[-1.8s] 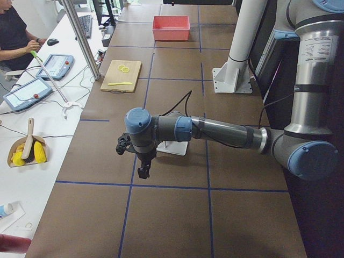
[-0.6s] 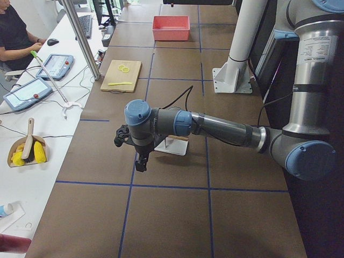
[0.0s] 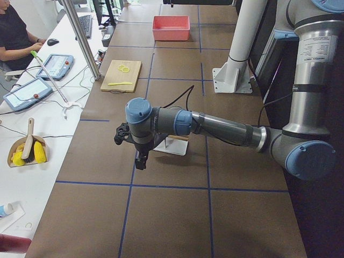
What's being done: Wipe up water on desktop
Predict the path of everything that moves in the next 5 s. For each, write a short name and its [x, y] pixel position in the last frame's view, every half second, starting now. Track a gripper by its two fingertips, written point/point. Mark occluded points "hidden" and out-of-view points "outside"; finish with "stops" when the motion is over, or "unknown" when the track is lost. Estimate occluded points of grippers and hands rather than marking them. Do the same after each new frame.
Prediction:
dark grey and pink cloth: [158, 135] [158, 135] [158, 135] [158, 135] [157, 135] [156, 135] [155, 133] [159, 111] [163, 89] [167, 67] [168, 63]
robot's left gripper: [144, 167]/[151, 149] [145, 147]/[151, 132] [151, 138]/[155, 125] [153, 136]/[155, 127] [154, 135]/[156, 127] [155, 133]/[156, 128] [154, 124]/[154, 124] [149, 97]/[149, 97] [158, 68]/[158, 68] [163, 56]/[163, 55] [163, 52]/[162, 52]
robot's right gripper: [175, 9]/[175, 5] [175, 9]/[174, 6] [174, 9]/[174, 6] [174, 10]/[174, 7] [174, 10]/[174, 7] [174, 10]/[174, 7] [174, 10]/[173, 7] [171, 13]/[169, 11] [163, 20]/[162, 18] [167, 32]/[166, 31] [177, 46]/[173, 44]

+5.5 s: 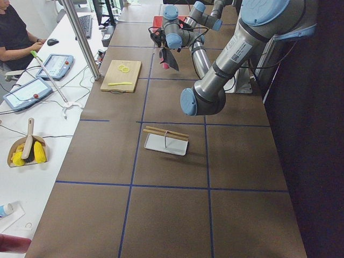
dark grey and pink cloth: [168, 60] [172, 58] [174, 58] [176, 59] [177, 59] [177, 59] [177, 59] [178, 60] stops
robot's left gripper: [165, 49]/[165, 48] [169, 47]/[169, 47] [171, 48]/[171, 47] [173, 48]/[173, 48] [174, 48]/[174, 47] [174, 48]/[174, 47] [175, 49]/[170, 42] [165, 57]/[161, 46] [155, 64]/[151, 53] [142, 74]/[140, 63] [134, 91]/[134, 80]
robot's right gripper: [179, 51]/[174, 49] [177, 51]/[173, 48] [177, 52]/[173, 48] [177, 53]/[173, 49] [177, 54]/[175, 51] [178, 53]/[178, 53] [177, 53]/[177, 53] [179, 56]/[179, 56] [176, 52]/[176, 51] [177, 48]/[177, 47] [178, 63]/[178, 62]

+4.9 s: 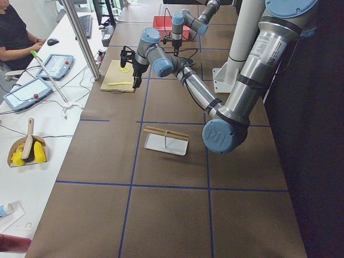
dark grey and pink cloth: [180, 62] [179, 58] [177, 54] [176, 54] [176, 60] [176, 66] [175, 65] [173, 53] [171, 32] [170, 16] [171, 15]
robot's left gripper: [135, 88]/[135, 77] [133, 108]/[135, 97] [131, 118]/[135, 105] [129, 127]/[135, 114] [133, 133]/[140, 120] [135, 133]/[142, 120] [136, 133]/[142, 120] [136, 133]/[142, 120] [136, 132]/[143, 119] stops
robot's right gripper: [178, 61]/[178, 60] [178, 69]/[178, 69] [174, 56]/[174, 56] [175, 50]/[176, 50] [176, 62]/[176, 62] [175, 72]/[175, 72] [175, 64]/[175, 63] [173, 51]/[173, 50] [171, 25]/[171, 25] [174, 10]/[174, 9] [174, 11]/[174, 11]

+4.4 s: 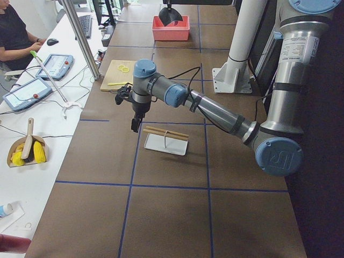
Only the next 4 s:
dark grey and pink cloth: [170, 16] [170, 15] [171, 18] [171, 29] stops
robot's left gripper: [136, 132]/[143, 118] [138, 131]/[144, 118] [140, 130]/[145, 116] [143, 137]/[149, 123] [139, 162]/[147, 146] [146, 177]/[152, 158] [149, 178]/[154, 159] stops
robot's right gripper: [173, 12]/[173, 11] [175, 10]/[175, 10] [173, 13]/[173, 11] [171, 9]/[172, 4] [175, 1]/outside [177, 2]/outside stops

